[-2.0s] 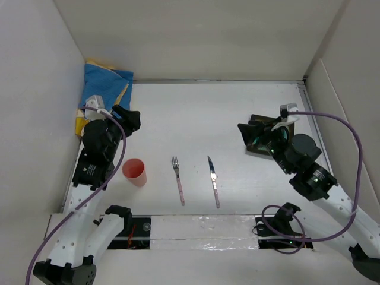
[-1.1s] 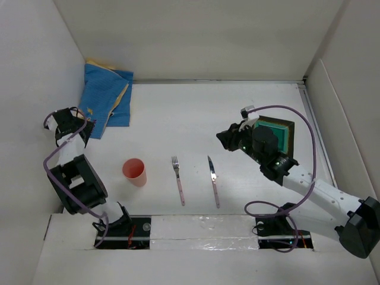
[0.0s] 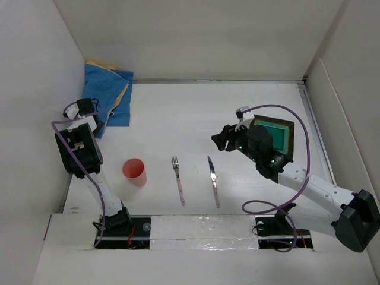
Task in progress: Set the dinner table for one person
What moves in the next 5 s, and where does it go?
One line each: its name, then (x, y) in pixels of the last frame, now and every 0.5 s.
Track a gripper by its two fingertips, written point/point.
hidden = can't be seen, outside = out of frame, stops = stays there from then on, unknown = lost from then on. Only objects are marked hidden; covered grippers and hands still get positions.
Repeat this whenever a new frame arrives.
blue Pikachu placemat: (105, 97) (106, 97) (156, 101) (170, 106) (168, 110) (168, 112) (170, 117) (173, 119) (175, 118) (205, 91) (215, 96)
robot's left gripper: (93, 136)/(98, 129) (109, 127)/(110, 126) (195, 95)/(197, 95) (193, 123)/(194, 123) (178, 122)/(179, 121) (180, 135)/(182, 134) (177, 137)/(179, 136) (177, 141)/(178, 141) (177, 141)/(178, 141) (159, 77)/(160, 76) (150, 68)/(151, 67)
robot's right gripper: (212, 136)/(220, 133) (212, 136)/(220, 133) (215, 134)/(224, 132) (226, 129)/(227, 129) (211, 112)/(221, 112) (205, 98)/(213, 101) (209, 108)/(215, 111) (213, 112)/(217, 114) (212, 112)/(212, 112) (246, 64)/(246, 64) (273, 54)/(273, 54)

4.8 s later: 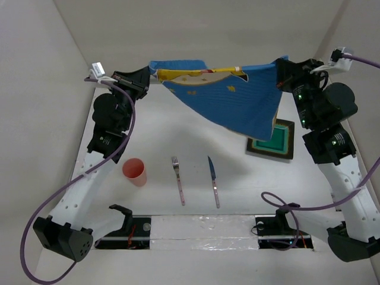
blue Pikachu placemat: (223, 95) (199, 98) (190, 67) (191, 94) (193, 112) stops
robot's left gripper: (147, 67)/(148, 66) (152, 57)/(153, 56) (144, 79)/(145, 78) (145, 132)/(150, 120) (140, 127)/(149, 117) (143, 142)/(149, 137) (141, 138)/(143, 137) (134, 119)/(143, 112) (149, 127)/(155, 126) (156, 139)/(163, 140) (156, 139)/(163, 140)
robot's right gripper: (279, 57)/(279, 57) (250, 50)/(250, 50) (242, 68)/(242, 68) (238, 128)/(238, 128) (239, 124)/(246, 126) (244, 124)/(249, 125) (239, 123)/(246, 125) (249, 121)/(249, 121) (290, 142)/(297, 151) (289, 150)/(293, 160) (284, 147)/(284, 148)

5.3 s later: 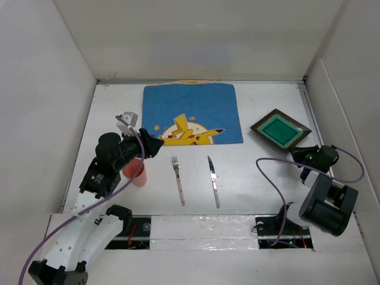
square green plate: (280, 131) (278, 129) (268, 133) (260, 140) (261, 142) (258, 140) (254, 128) (213, 108) (188, 111) (184, 114) (184, 115)
robot's right gripper: (290, 146)/(290, 146) (295, 139)/(295, 139) (291, 130)/(291, 130) (287, 131)/(287, 131) (281, 147)/(288, 156) (277, 145)/(277, 145) (291, 125)/(291, 125) (216, 100)/(216, 100) (202, 105)/(202, 105) (199, 110)/(199, 110) (199, 105)/(206, 110)

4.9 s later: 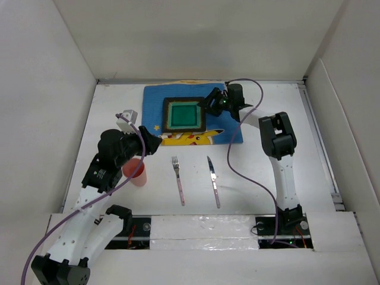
pink cup: (135, 172) (135, 172) (135, 172) (134, 172) (133, 173) (136, 165) (152, 118) (218, 74) (224, 86) (227, 88) (227, 87)
robot's left gripper: (153, 138)/(161, 139) (150, 135)/(151, 135) (105, 130)/(116, 126) (102, 134)/(114, 129) (104, 134)/(115, 129) (99, 136)/(110, 131) (102, 135)/(113, 131) (104, 135)/(115, 131) (106, 134)/(117, 130) stops
robot's right gripper: (198, 105)/(203, 110) (209, 95)/(209, 95) (143, 151)/(151, 143) (142, 162)/(149, 155) (145, 153)/(153, 147) (140, 165)/(143, 162) (157, 119)/(157, 119) (229, 69)/(229, 69) (234, 87)/(234, 87) (237, 86)/(237, 86) (234, 83)/(240, 84)

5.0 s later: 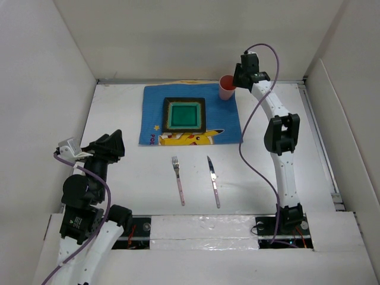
pink-handled knife: (214, 182) (214, 182) (214, 182) (214, 182) (214, 182) (215, 181) (215, 181) (213, 170) (213, 129) (214, 111) (216, 114)
robot's left gripper: (108, 133)/(119, 129) (108, 133)/(120, 129) (116, 131)/(117, 130) (116, 131)/(123, 129) (117, 130)/(124, 129) (118, 130)/(125, 129) (119, 130)/(126, 129) (120, 130)/(127, 128) (124, 128)/(131, 127) (127, 128)/(135, 127) (130, 129)/(141, 127)
robot's right gripper: (235, 83)/(240, 84) (238, 62)/(243, 64) (215, 157)/(215, 157) (212, 196)/(221, 193) (211, 189)/(213, 188) (212, 190)/(218, 189) (216, 189)/(222, 188) (217, 183)/(217, 183) (217, 128)/(217, 128) (216, 115)/(216, 115) (217, 117)/(217, 117)

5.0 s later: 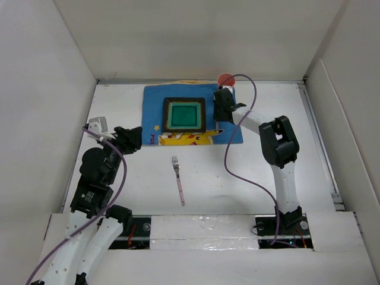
pink-handled fork: (178, 180) (178, 180) (178, 180) (178, 180) (178, 180) hidden (162, 124) (161, 101) (155, 104) (154, 111) (154, 117)
robot's left gripper: (130, 129)/(141, 127) (148, 132)/(156, 131) (175, 134)/(177, 134) (176, 177)/(184, 176) (176, 187)/(184, 186) (180, 186)/(182, 186) (178, 167)/(181, 166) (157, 100)/(160, 100) (152, 107)/(155, 107) (152, 118)/(154, 118) (152, 121)/(154, 121)
robot's right gripper: (217, 117)/(217, 117) (213, 119)/(220, 119) (228, 120)/(228, 120) (236, 125)/(243, 125) (232, 128)/(239, 129) (233, 127)/(240, 127) (238, 123)/(245, 124) (237, 124)/(244, 125) stops

